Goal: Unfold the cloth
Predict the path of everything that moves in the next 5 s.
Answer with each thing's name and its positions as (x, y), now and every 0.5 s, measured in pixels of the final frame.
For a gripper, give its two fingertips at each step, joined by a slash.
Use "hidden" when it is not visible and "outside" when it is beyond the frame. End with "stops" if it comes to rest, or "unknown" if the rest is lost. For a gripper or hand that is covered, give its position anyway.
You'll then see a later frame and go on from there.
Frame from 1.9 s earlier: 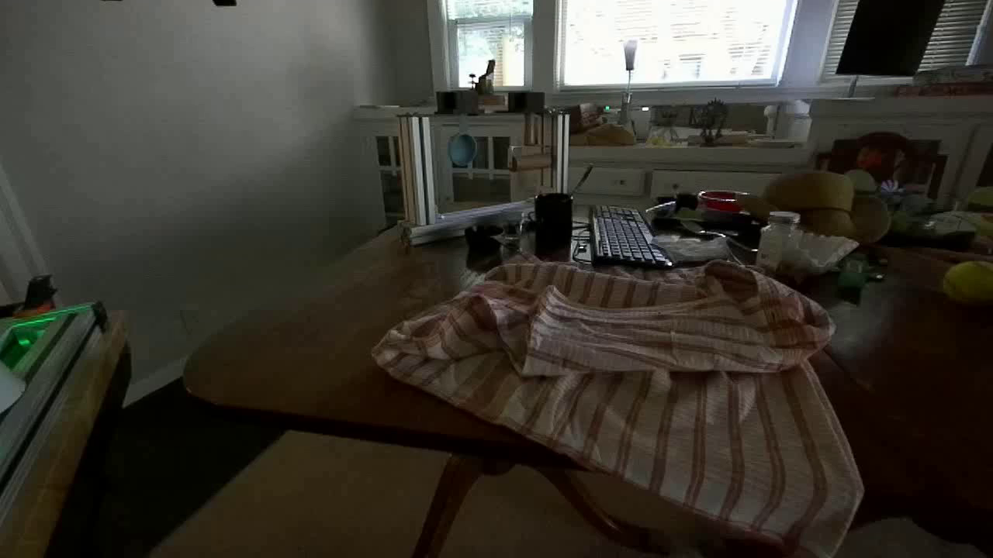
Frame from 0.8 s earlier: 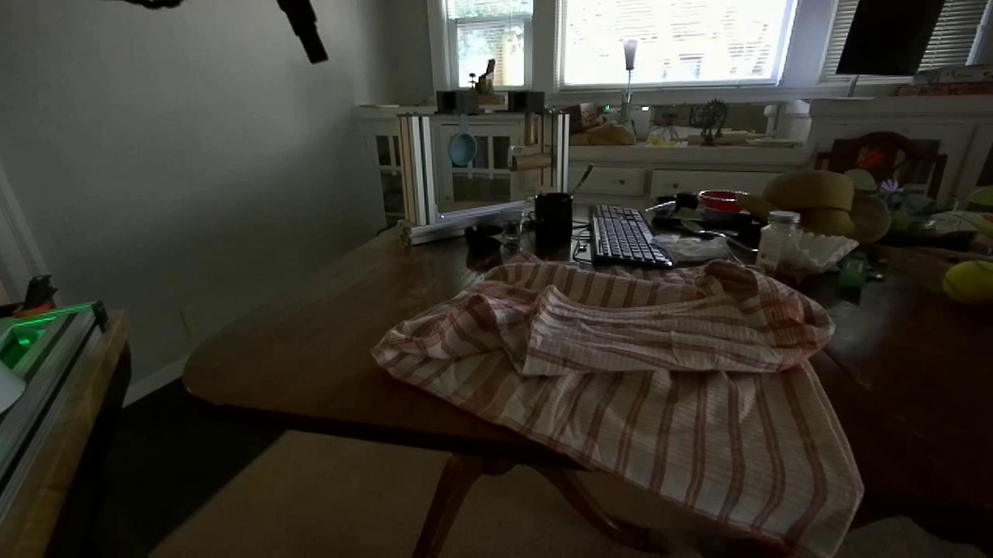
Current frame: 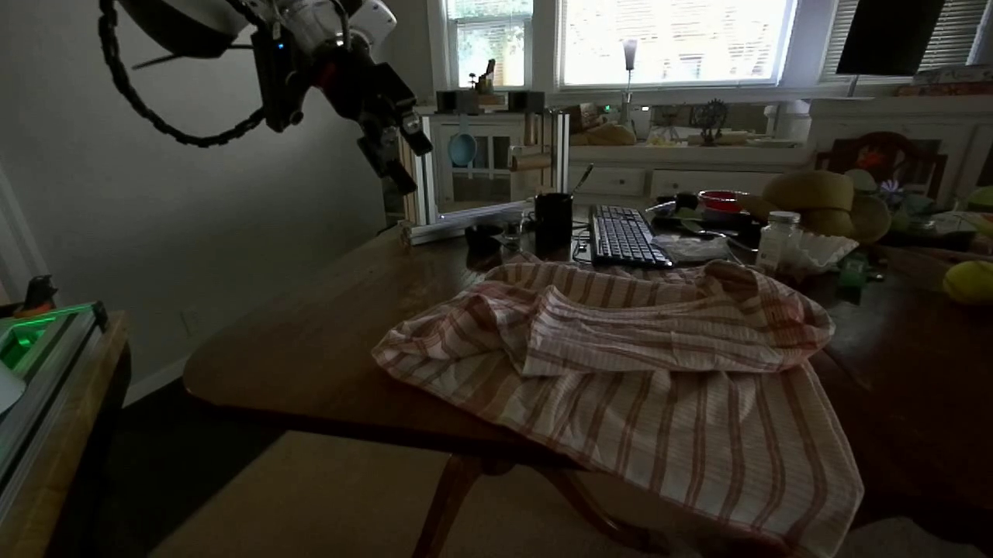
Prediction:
red and white striped cloth: (645, 372) (645, 372) (645, 372) (645, 372) (645, 372) (645, 372) (645, 372) (619, 371) (564, 364) (494, 349) (444, 336)
gripper: (428, 154)/(413, 191) (438, 194)/(422, 226) (455, 194)/(436, 228) (471, 229)/(445, 257) (482, 261)/(452, 284) (497, 275)/(465, 298) (497, 295)/(481, 306) (479, 304)/(477, 305) (445, 297)/(442, 298) (403, 288)/(400, 289) (365, 282)/(362, 283)

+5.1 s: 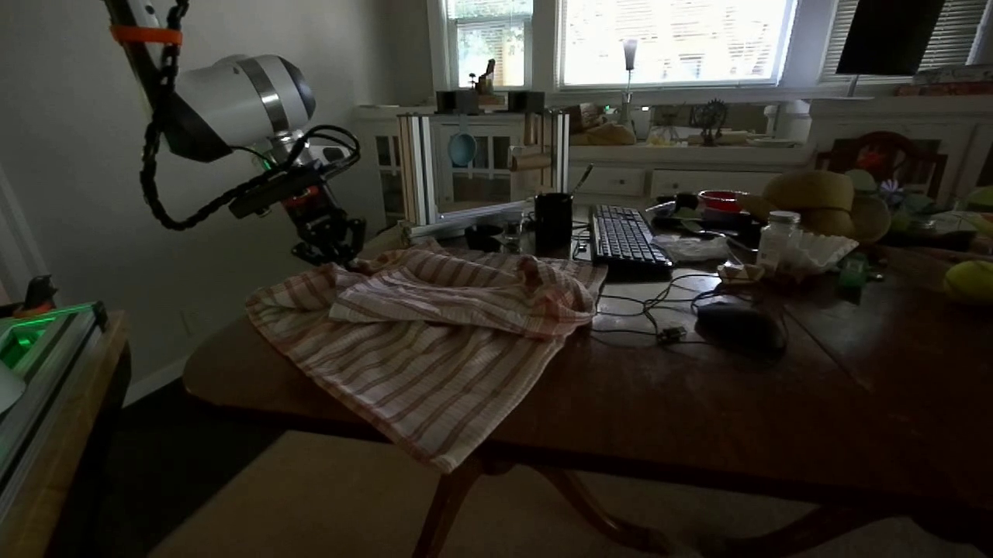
gripper: (358, 281)/(355, 282) (362, 276)/(337, 282) (355, 258)/(318, 250) (390, 208)/(362, 200) (438, 184)/(417, 188) (415, 203)/(409, 220) (396, 205)/(392, 226) (398, 214)/(389, 231) (389, 241)/(377, 251) (381, 260)/(367, 265) (379, 273)/(367, 277)

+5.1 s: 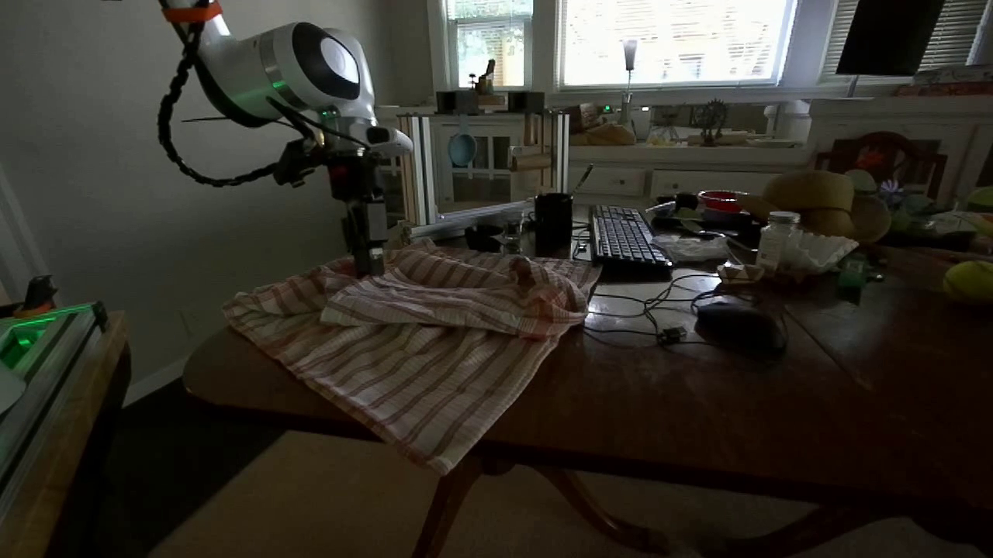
red and white striped cloth: (422, 333) (422, 333) (422, 333) (421, 328) (420, 324) (420, 324) (420, 331) (419, 339) (417, 347) stops
gripper: (379, 274)/(366, 277) (376, 281)/(375, 281) (381, 271)/(379, 271) (386, 227)/(385, 227) (410, 203)/(410, 204) (388, 224)/(389, 224) (353, 267)/(355, 266) (332, 332)/(339, 328) (377, 296)/(393, 284) (434, 214)/(426, 216) (472, 191)/(475, 190)

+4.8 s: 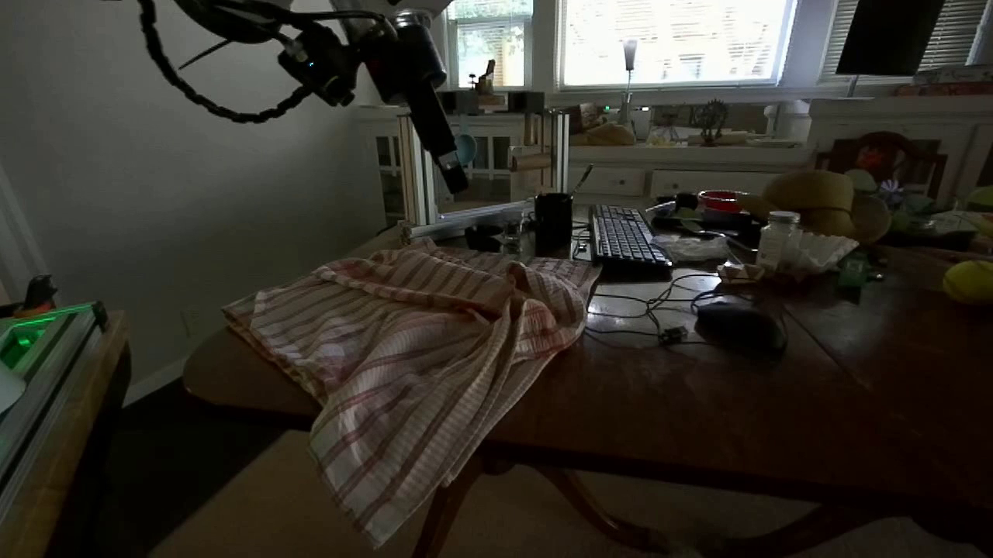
red and white striped cloth: (416, 353) (416, 353) (416, 353) (416, 353) (416, 353) (416, 353) (416, 353) (417, 352) (435, 333) (453, 314) (459, 311)
gripper: (461, 191)/(457, 192) (473, 219)/(488, 214) (481, 262)/(500, 253) (487, 264)/(506, 254) (484, 267)/(504, 256) (502, 276)/(521, 264) (516, 286)/(523, 282) (531, 267)/(532, 267) (567, 208)/(567, 207) (588, 167)/(588, 167) (610, 194)/(610, 194)

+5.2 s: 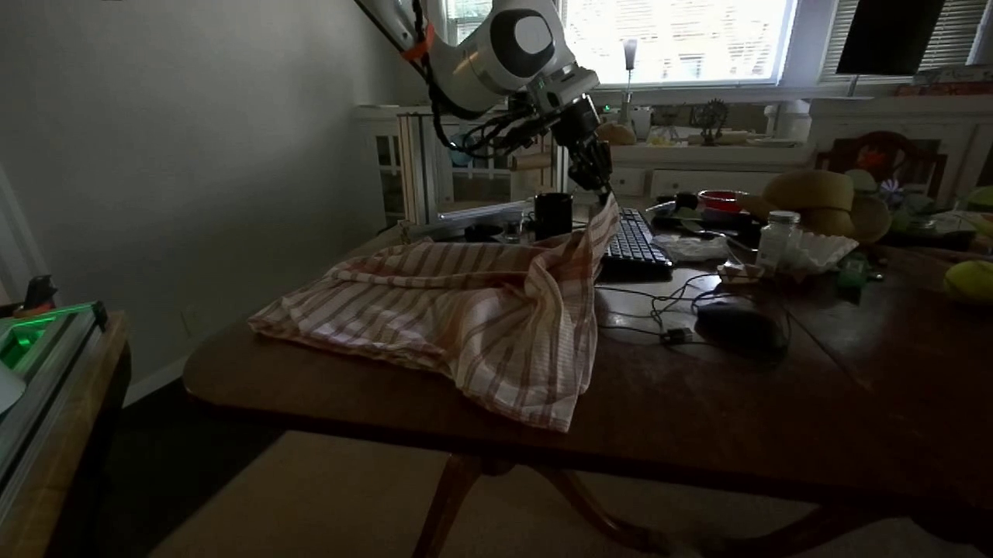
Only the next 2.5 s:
gripper: (611, 205)/(611, 204) (594, 212)/(599, 203) (538, 196)/(542, 182) (488, 201)/(479, 187) (438, 189)/(415, 174) (434, 184)/(409, 169)

